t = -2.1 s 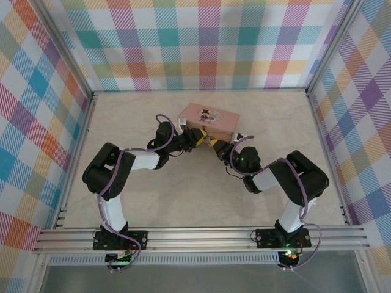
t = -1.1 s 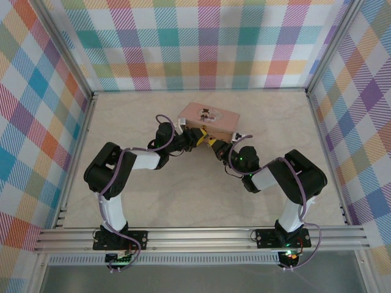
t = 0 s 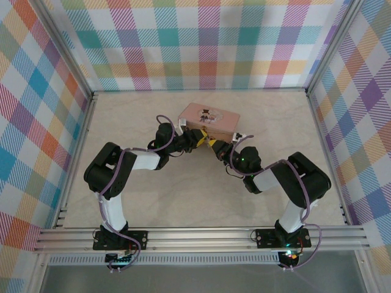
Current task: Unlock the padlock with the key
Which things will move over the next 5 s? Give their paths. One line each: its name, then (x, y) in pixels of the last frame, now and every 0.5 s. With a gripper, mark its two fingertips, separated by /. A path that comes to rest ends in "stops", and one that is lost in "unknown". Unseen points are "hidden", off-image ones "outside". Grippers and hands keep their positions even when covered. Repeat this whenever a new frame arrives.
small blue padlock: (206, 137) (206, 137) (206, 137) (206, 137) (206, 137) (206, 137) (206, 138) (205, 139) (204, 139) (204, 142) (203, 146)
small silver key: (209, 141) (209, 141) (209, 141) (209, 141) (210, 142) (209, 141) (208, 141) (208, 142) (207, 143) (207, 145) (206, 149)
robot's left gripper: (206, 137)/(207, 135) (206, 136)/(207, 135) (206, 137)/(207, 135) (206, 137)/(206, 135) (206, 137)/(206, 135) (206, 137)/(206, 135) (206, 135)/(207, 133) (207, 135)/(207, 133) (205, 135)/(205, 133) (202, 143)/(203, 142) (202, 144)/(203, 142)
robot's right gripper: (210, 142)/(210, 142) (210, 142)/(210, 142) (210, 142)/(210, 142) (211, 145)/(211, 146) (210, 144)/(210, 145) (210, 143)/(210, 144) (211, 141)/(211, 141) (212, 138)/(212, 138) (208, 137)/(208, 138) (213, 145)/(217, 149) (207, 149)/(214, 147)

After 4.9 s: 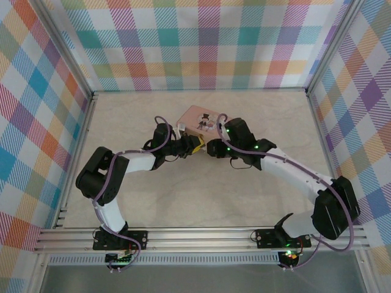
pink illustrated tin box: (207, 129) (208, 130) (208, 130) (208, 130) (207, 130) (208, 136) stops
robot's left gripper: (202, 144)/(203, 143) (202, 143)/(203, 141) (203, 142)/(204, 141) (202, 142)/(203, 140) (201, 144)/(203, 140) (186, 151)/(191, 145) (172, 129)/(179, 123) (177, 130)/(184, 124) (180, 129)/(187, 123) (177, 133)/(184, 127) (162, 138)/(174, 126)
robot's right gripper: (209, 147)/(215, 147) (204, 153)/(212, 150) (201, 148)/(208, 144) (202, 147)/(206, 144) (203, 148)/(203, 148) (204, 163)/(205, 163) (204, 165)/(205, 164) (205, 164)/(205, 164) (201, 160)/(201, 160) (196, 159)/(196, 159) (196, 157)/(197, 156)

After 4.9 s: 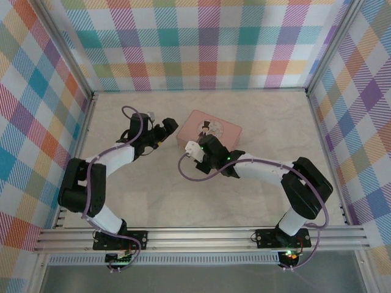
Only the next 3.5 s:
robot's left gripper: (164, 137)/(176, 125) (154, 144)/(168, 134) (152, 154)/(167, 144) (152, 156)/(168, 146) (153, 156)/(168, 146) (150, 154)/(166, 144) (120, 137)/(142, 131) (118, 148)/(139, 144)
robot's right gripper: (196, 158)/(197, 157) (199, 153)/(199, 153) (236, 144)/(236, 144) (265, 154)/(266, 154) (261, 156)/(264, 156) (252, 140)/(274, 145) (263, 140)/(285, 145) (263, 144)/(284, 146)

